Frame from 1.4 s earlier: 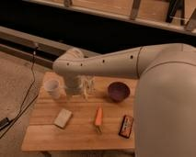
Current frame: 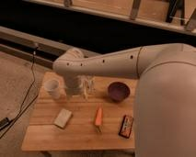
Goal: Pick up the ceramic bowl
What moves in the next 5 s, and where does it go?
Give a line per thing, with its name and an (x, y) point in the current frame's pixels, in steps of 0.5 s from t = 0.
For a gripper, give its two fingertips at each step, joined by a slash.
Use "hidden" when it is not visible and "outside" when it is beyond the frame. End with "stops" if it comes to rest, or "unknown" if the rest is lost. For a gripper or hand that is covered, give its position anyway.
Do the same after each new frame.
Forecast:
robot's right gripper: (69, 103)/(88, 101) (69, 103)/(88, 101) (69, 103)/(88, 101) (76, 101)/(95, 100) (86, 98)/(104, 97) (94, 94)/(111, 94) (101, 93)/(117, 92) (105, 94)/(120, 93) (104, 95)/(118, 93) (102, 96)/(117, 94) (107, 95)/(112, 95)

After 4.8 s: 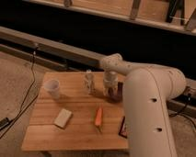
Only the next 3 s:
robot's right gripper: (105, 96)/(114, 95) (109, 95)/(110, 95) (109, 93)/(110, 93) (106, 91)/(107, 91) (104, 88)/(105, 87) (103, 86)/(104, 85) (103, 83)/(104, 83)

